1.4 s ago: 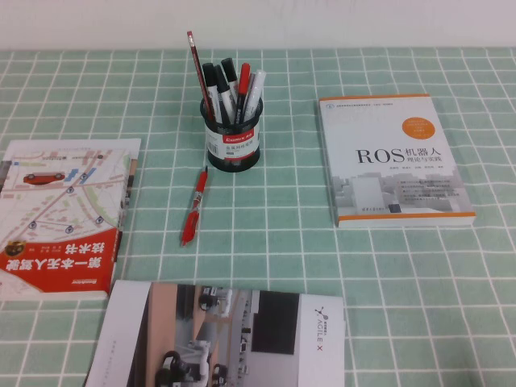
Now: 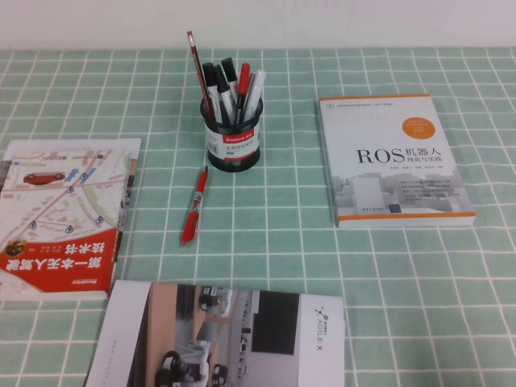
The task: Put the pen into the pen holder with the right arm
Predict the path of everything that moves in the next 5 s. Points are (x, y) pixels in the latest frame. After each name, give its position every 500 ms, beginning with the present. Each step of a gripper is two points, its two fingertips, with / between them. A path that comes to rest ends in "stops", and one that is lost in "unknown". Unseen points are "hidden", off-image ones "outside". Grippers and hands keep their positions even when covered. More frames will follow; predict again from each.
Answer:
red pen: (194, 207) (194, 207) (194, 207) (194, 207) (194, 207) (194, 207) (201, 206) (211, 206) (216, 202) (218, 137) (209, 43)
robot's right gripper: outside (512, 282)/(512, 282) (378, 238)/(378, 238) (235, 213)/(235, 213) (183, 208)/(209, 207) (186, 202)/(212, 200) (198, 215)/(216, 212) (209, 220)/(217, 218) (221, 218)/(229, 216) (215, 156)/(223, 154) (219, 58)/(228, 56)

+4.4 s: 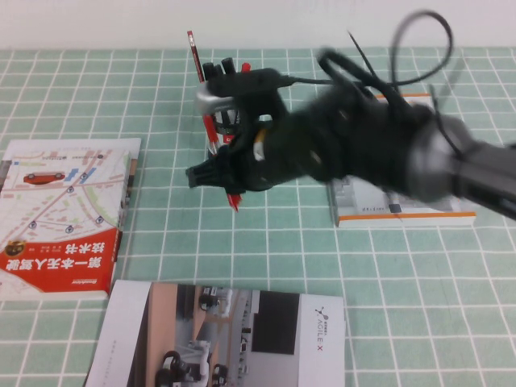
red pen: (221, 160) (209, 43) (212, 45) (215, 51) (215, 72) (211, 97) (210, 106) stops
robot's right gripper: (222, 175)/(230, 173) (209, 71)/(218, 68) (214, 72)/(222, 70) (216, 78)/(224, 76) (217, 97)/(224, 95) (218, 106)/(229, 103) (199, 99)/(220, 92) (236, 104)/(237, 104) (358, 204)/(358, 204) (404, 250)/(404, 250) outside

